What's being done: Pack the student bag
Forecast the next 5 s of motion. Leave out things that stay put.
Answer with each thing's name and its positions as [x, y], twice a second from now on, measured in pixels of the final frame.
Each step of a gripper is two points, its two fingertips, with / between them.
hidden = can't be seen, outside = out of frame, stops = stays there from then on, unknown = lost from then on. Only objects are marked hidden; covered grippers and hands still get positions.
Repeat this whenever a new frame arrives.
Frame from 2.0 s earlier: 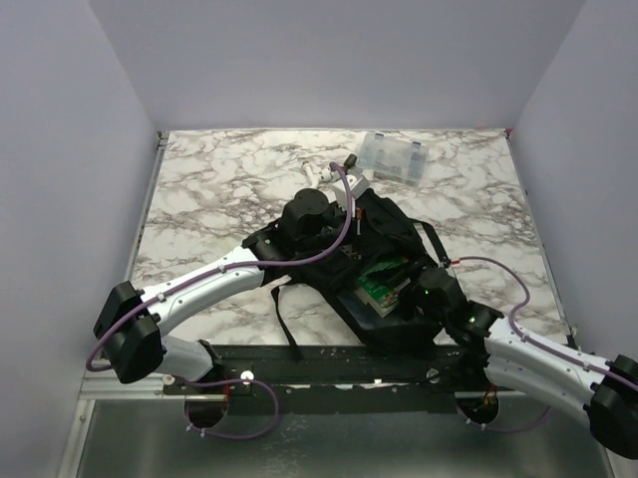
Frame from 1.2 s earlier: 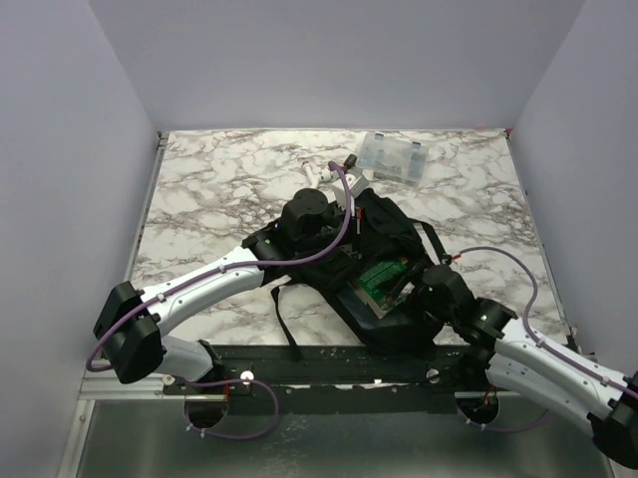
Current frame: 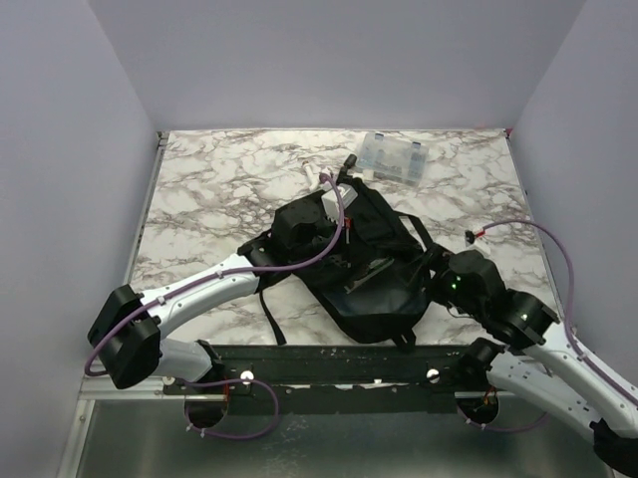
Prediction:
robot's left gripper: [376, 253]/[376, 253] [379, 282]/[382, 284] [363, 296]/[380, 306] [314, 289]/[333, 289] [306, 291]/[325, 286] [307, 279]/[313, 277] [294, 253]/[296, 252] [286, 259]/[303, 254] [291, 279]/[310, 272] [305, 275]/[309, 273] [301, 269]/[301, 269]
robot's right gripper: [399, 270]/[423, 282] [412, 223]/[446, 233] [406, 238]/[427, 237] [406, 247]/[422, 244] [424, 240]/[425, 239] [429, 240]/[429, 240] [403, 275]/[403, 275] [412, 242]/[436, 248] [411, 248]/[423, 250] [413, 259]/[413, 259] [411, 293]/[411, 293]

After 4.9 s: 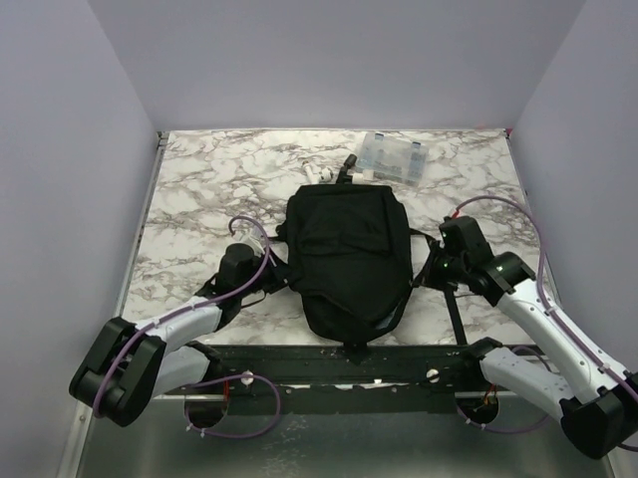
robot's left gripper: [302, 272]/[302, 272] [300, 265]/[300, 265] [298, 268]/[304, 265] [280, 261]/[299, 259] [327, 289]/[344, 298] [378, 310]/[397, 316] [382, 334]/[403, 328] [389, 333]/[402, 328] [391, 328]/[394, 326] [390, 324]/[390, 324] [356, 325]/[356, 325]
robot's right gripper: [416, 282]/[416, 282] [389, 310]/[389, 310] [384, 313]/[384, 313] [377, 307]/[377, 307] [373, 292]/[385, 295] [400, 258]/[420, 266] [410, 253]/[431, 262] [410, 261]/[432, 270] [406, 267]/[427, 276] [391, 296]/[404, 304] [409, 289]/[409, 289]

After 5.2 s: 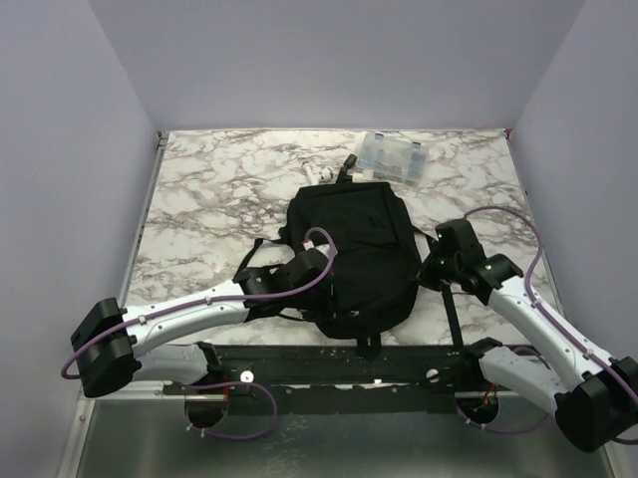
black backpack: [355, 259] [356, 258] [359, 257] [361, 257] [364, 257] [367, 257] [368, 256] [372, 256] [377, 257] stops
robot's left gripper: [345, 321]/[345, 321] [387, 315]/[387, 315] [398, 320]/[398, 320] [402, 320]/[402, 320] [398, 323]/[398, 323] [322, 315]/[322, 315] [314, 287]/[314, 287] [356, 322]/[356, 322] [373, 319]/[373, 319] [341, 307]/[341, 307] [331, 296]/[331, 296]
robot's right gripper: [414, 277]/[414, 277] [403, 287]/[425, 299] [395, 294]/[422, 315] [400, 294]/[421, 311] [415, 298]/[415, 298] [428, 291]/[428, 291] [426, 287]/[428, 288] [410, 301]/[432, 316] [422, 308]/[428, 314] [431, 306]/[431, 306] [432, 293]/[439, 302]

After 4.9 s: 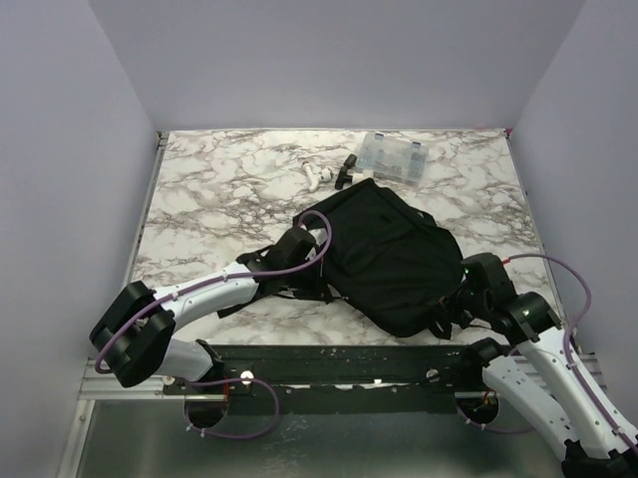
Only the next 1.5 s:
robot's left gripper: [331, 298]/[331, 298] [312, 276]/[333, 278] [241, 232]/[265, 243] [155, 241]/[180, 253]
robot's right gripper: [433, 304]/[433, 304] [436, 262]/[461, 286] [481, 218]/[514, 232] [523, 206]/[559, 215]

